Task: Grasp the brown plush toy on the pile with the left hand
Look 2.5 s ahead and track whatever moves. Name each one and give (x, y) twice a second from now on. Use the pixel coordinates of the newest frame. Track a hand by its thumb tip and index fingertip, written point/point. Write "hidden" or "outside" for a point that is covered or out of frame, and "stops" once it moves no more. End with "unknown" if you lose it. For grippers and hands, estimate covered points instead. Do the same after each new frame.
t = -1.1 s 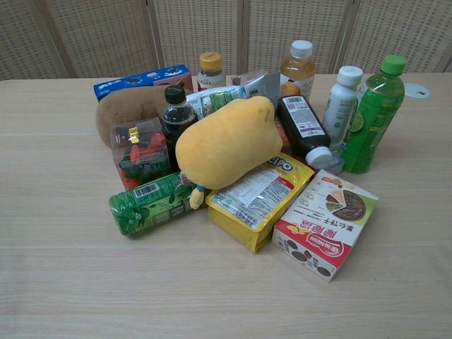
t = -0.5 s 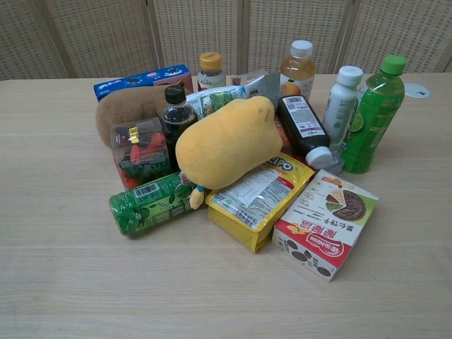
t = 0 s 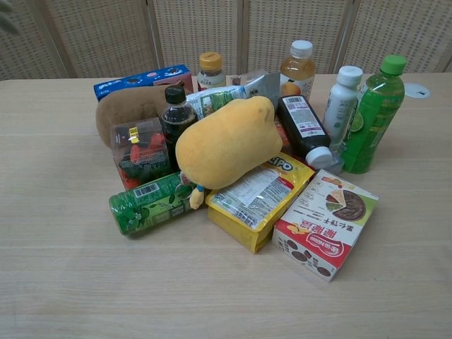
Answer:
brown plush toy: (144, 117) (144, 117) (144, 117) (143, 113) (141, 105) (136, 37)
left robot hand: outside (60, 124)/(108, 59) (97, 140)/(142, 82) (103, 140)/(145, 89) (105, 122)/(141, 80) (95, 49)/(129, 3)

